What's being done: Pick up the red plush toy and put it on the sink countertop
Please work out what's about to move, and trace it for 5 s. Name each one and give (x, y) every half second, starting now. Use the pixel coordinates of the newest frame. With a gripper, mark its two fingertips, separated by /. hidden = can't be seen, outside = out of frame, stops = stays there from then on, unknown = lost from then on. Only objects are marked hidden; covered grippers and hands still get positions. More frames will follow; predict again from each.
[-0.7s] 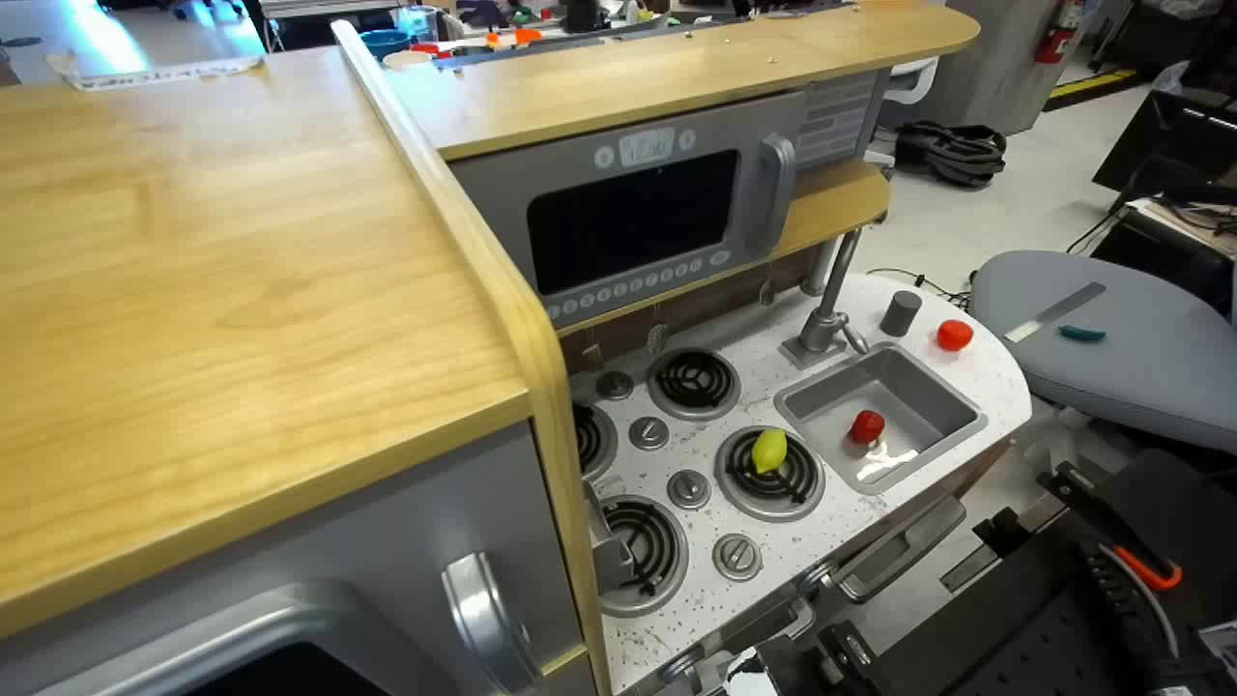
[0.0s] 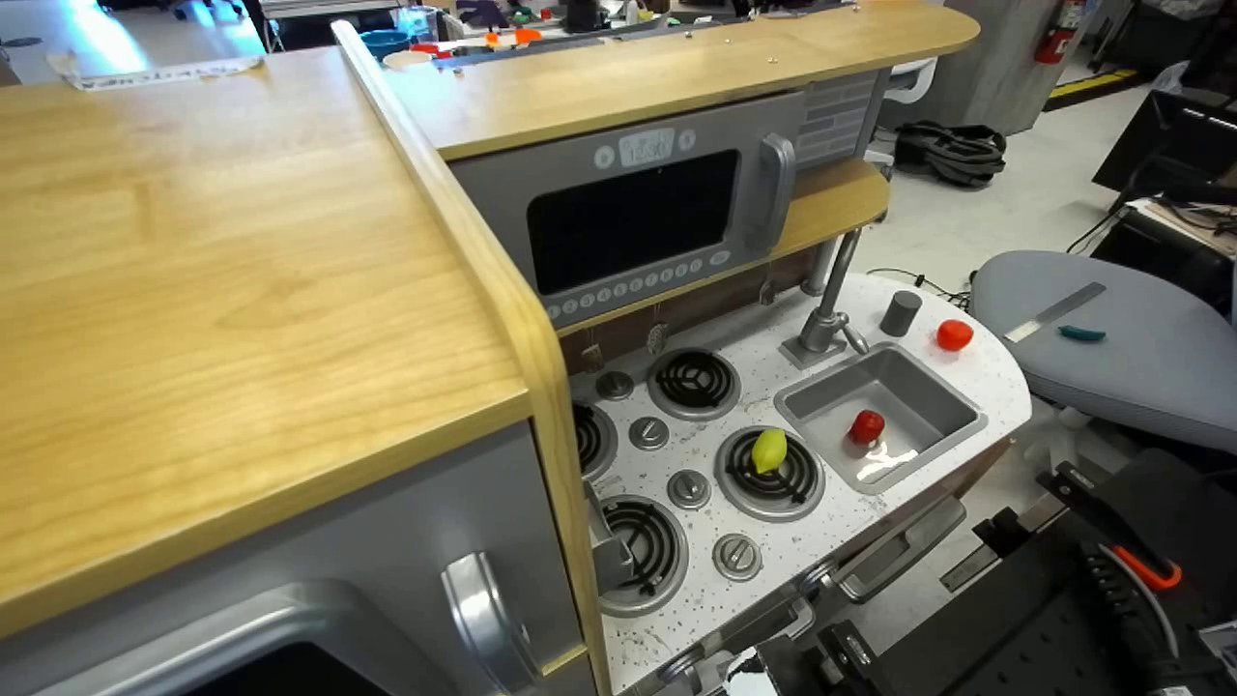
gripper: outside outside outside (1134, 27)/(1056, 39) (1049, 197)/(984, 222) (1042, 283)/(983, 311) (1027, 352)/(980, 389) (993, 369)/(951, 408) (943, 358)/(903, 396) (930, 376)/(892, 414) (916, 403)/(880, 441)

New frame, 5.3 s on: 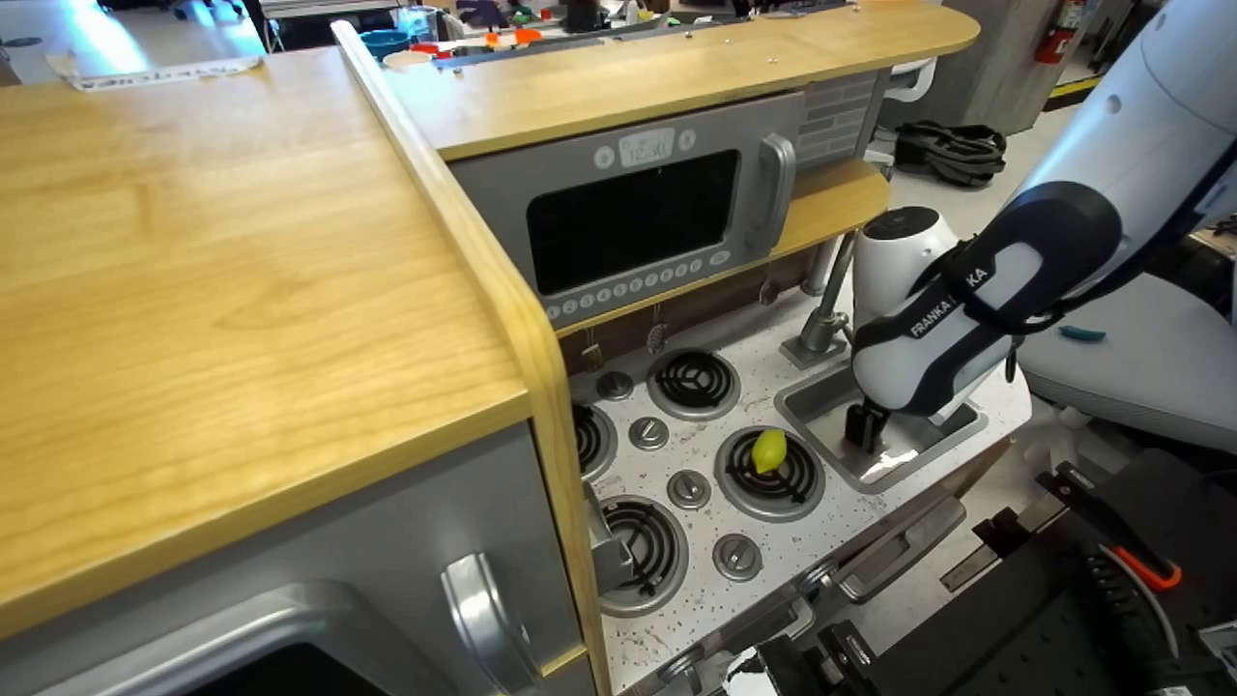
red plush toy: hidden hidden hidden (886, 417) (925, 402) (967, 361) (1012, 344) (1023, 347) (1021, 358) (1012, 372) (1019, 375)
gripper: (905, 410)/(869, 447) (884, 399)/(850, 434) (874, 416)/(858, 432) (890, 413)/(871, 426) (928, 402)/(906, 412) (972, 362)/(946, 368) (1021, 344)/(993, 349) (1044, 349)/(1015, 353) (1030, 362)/(1001, 366) (1016, 372)/(988, 376) (1032, 353)/(976, 364)

